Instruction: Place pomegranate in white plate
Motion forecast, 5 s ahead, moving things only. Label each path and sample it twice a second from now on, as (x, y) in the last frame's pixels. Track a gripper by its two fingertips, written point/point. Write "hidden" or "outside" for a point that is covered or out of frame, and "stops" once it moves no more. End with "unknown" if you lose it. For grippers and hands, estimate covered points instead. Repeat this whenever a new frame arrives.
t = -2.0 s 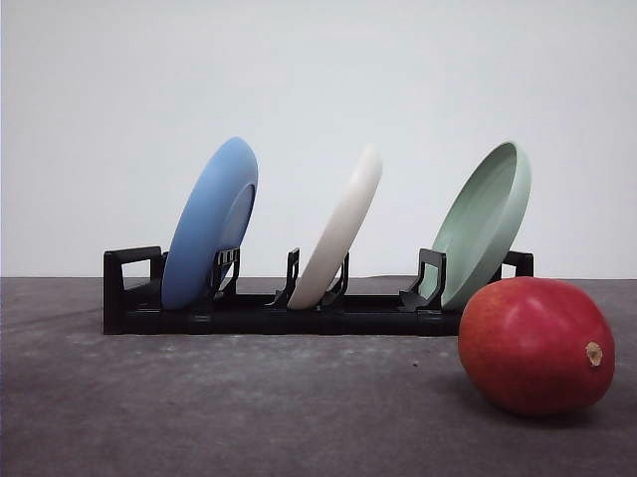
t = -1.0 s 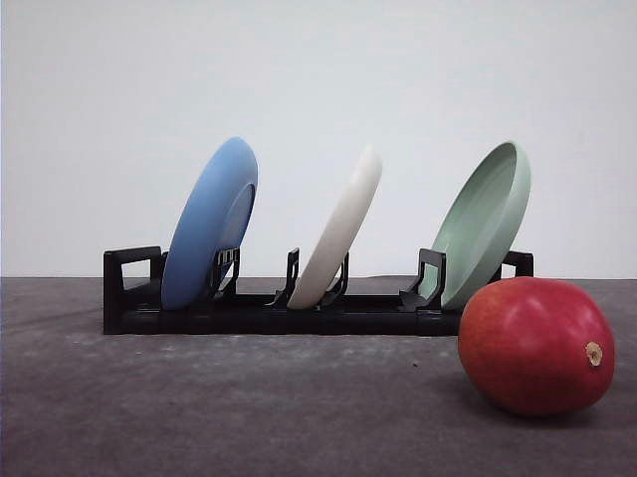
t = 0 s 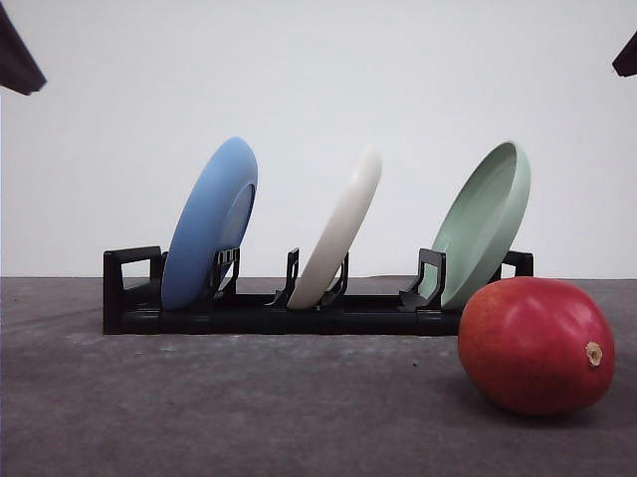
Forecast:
white plate: (336, 228) (336, 228) (336, 228) (336, 228) (336, 228) (336, 228) (335, 225) (329, 215) (327, 167) (276, 105) (241, 121)
robot's left gripper: (33, 76)/(34, 76) (28, 82)/(54, 66) (75, 47)/(100, 25) (235, 87)/(259, 73) (321, 158)/(352, 158) (352, 219)/(382, 225) (368, 226)/(370, 226) (367, 190)/(368, 190) (363, 115)/(364, 114) outside outside
robot's right gripper: (617, 70)/(617, 70) (604, 60)/(624, 68) (595, 56)/(632, 72) (595, 56)/(632, 72) (595, 56)/(632, 72) (596, 57)/(633, 73) (596, 57)/(633, 73) (596, 57)/(633, 73) (596, 57)/(633, 73) (597, 60)/(634, 76) (612, 88)/outside

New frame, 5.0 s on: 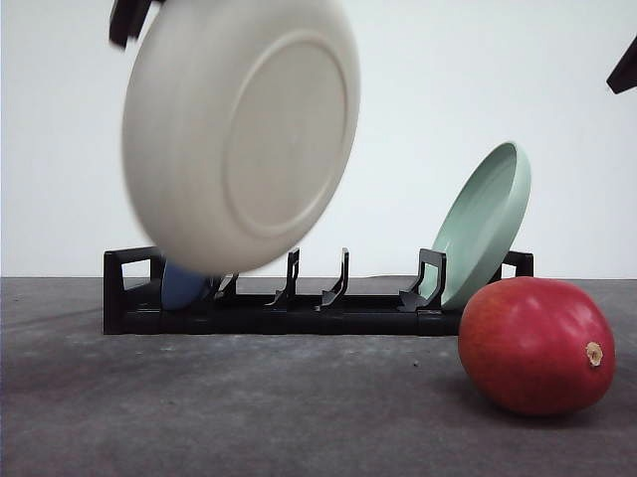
white plate: (241, 121) (251, 246) (274, 304) (279, 340) (271, 364) (263, 389) (262, 394) stops
red pomegranate: (535, 346) (535, 346) (535, 346) (535, 346) (535, 346) (535, 346) (535, 346) (535, 346) (535, 346) (538, 346) (472, 304)
robot's left gripper: outside (365, 142)/(366, 142) (389, 314)/(390, 316) (370, 362)/(377, 390) (318, 364)/(346, 419) (124, 223)/(152, 207) outside/(8, 134) outside stops
robot's right gripper: (612, 88)/outside (617, 95)/outside (617, 95)/outside (617, 95)/outside (617, 95)/outside (617, 95)/outside (615, 94)/outside (571, 184)/outside (490, 275)/(587, 303) (481, 359)/(568, 379) (443, 276)/(511, 299)

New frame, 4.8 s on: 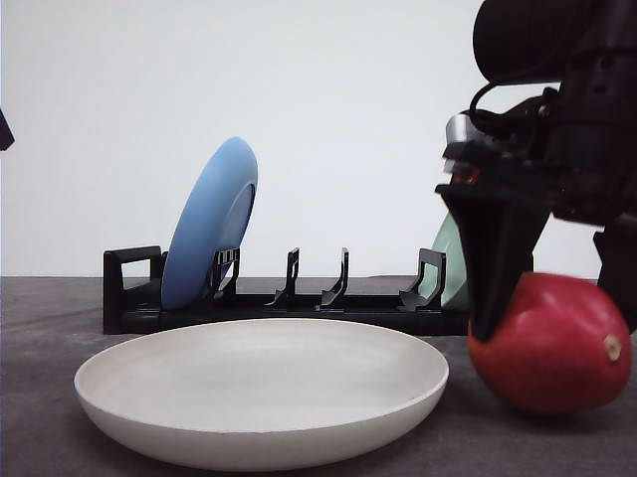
red pomegranate: (549, 344) (356, 244) (275, 287) (274, 327) (278, 335) (274, 336) (271, 334) stops
robot's right gripper: (489, 355)/(571, 377) (314, 217)/(371, 246) (201, 289)/(265, 301) (209, 337)/(277, 346) (215, 343)/(283, 351) (211, 347)/(295, 356) (242, 161)/(309, 189) (441, 198)/(501, 223) (546, 233)/(598, 248) (565, 231)/(569, 232) (565, 231)/(569, 232)

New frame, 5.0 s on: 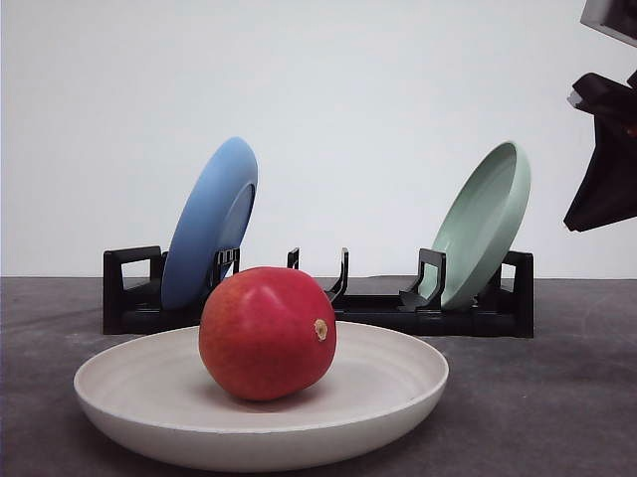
robot's right gripper: (565, 231)/(569, 232) (565, 231)/(569, 232) (565, 231)/(569, 232) (565, 231)/(569, 232) (600, 201)/(603, 201) outside outside outside stops

